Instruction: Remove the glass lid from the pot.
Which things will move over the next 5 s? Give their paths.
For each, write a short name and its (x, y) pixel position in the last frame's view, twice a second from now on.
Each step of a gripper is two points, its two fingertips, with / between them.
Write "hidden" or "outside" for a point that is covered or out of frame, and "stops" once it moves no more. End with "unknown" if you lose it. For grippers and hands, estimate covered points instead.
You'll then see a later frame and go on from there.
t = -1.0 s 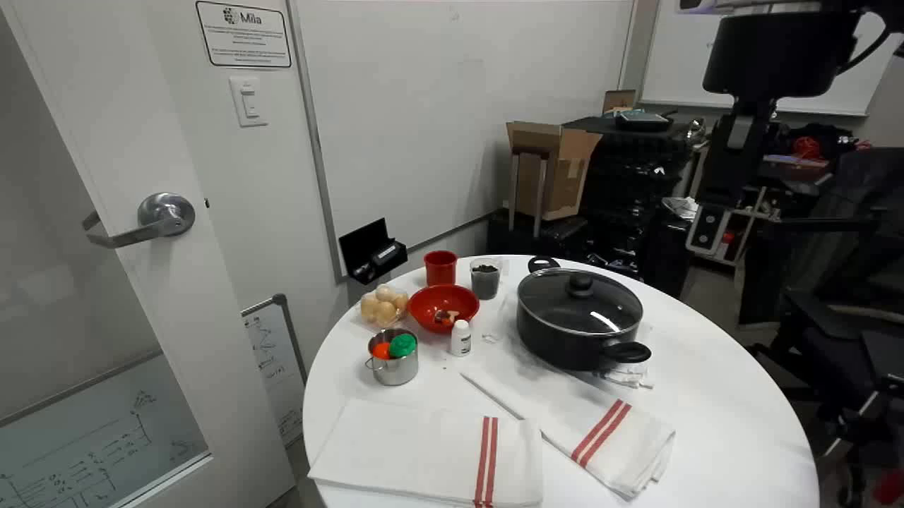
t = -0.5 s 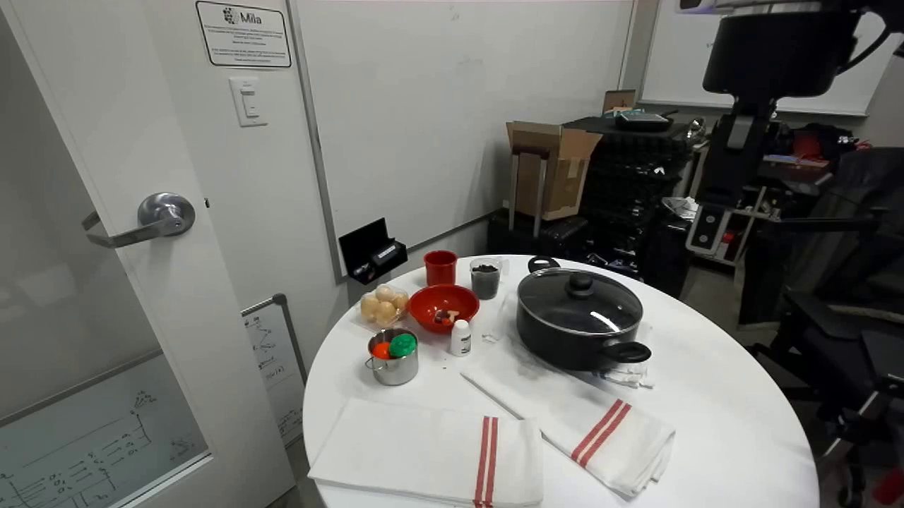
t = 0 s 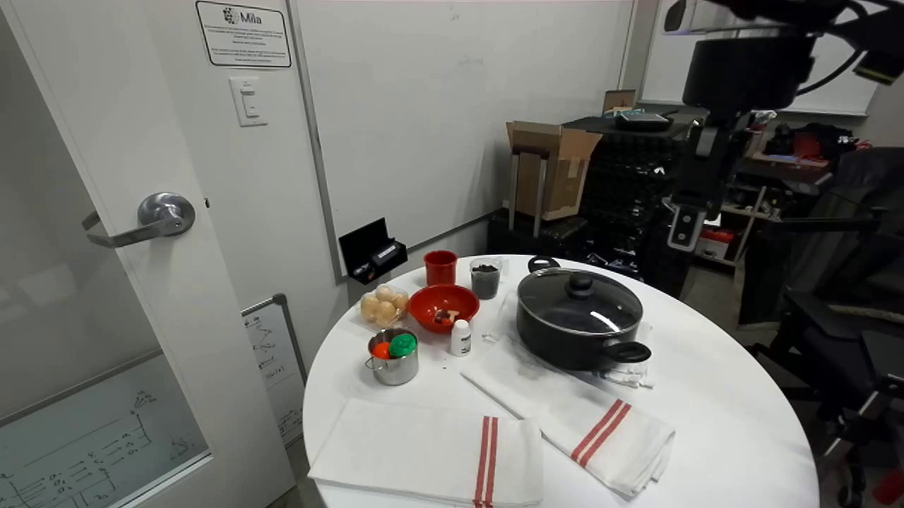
gripper: (701, 217)/(677, 245) (649, 228)/(613, 245) (609, 255)/(568, 267) (596, 278)/(554, 285) (602, 288)/(560, 292) (607, 291)/(564, 294) (607, 289)/(566, 290) (594, 290)/(572, 291) stops

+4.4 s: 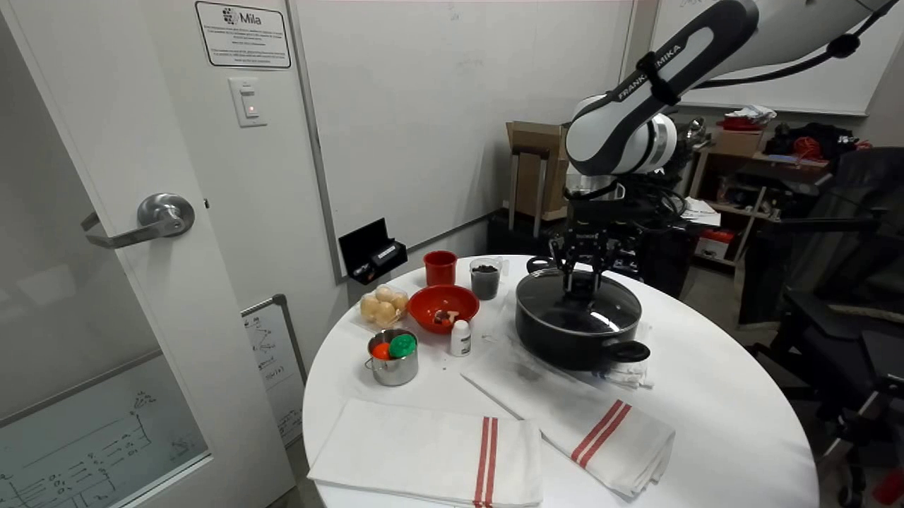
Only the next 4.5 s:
glass lid with black knob: (578, 301) (577, 298) (577, 296) (571, 298) (551, 310) (528, 329) (504, 361) (493, 387) (491, 404) (491, 416)
gripper: (593, 291)/(571, 291) (594, 291)/(572, 290) (594, 286)/(572, 285) (590, 285)/(567, 285) (573, 294)/(550, 298) (546, 311)/(523, 319) (523, 341)/(500, 352) (510, 367)/(490, 381) (509, 384)/(491, 399) (508, 397)/(490, 414)

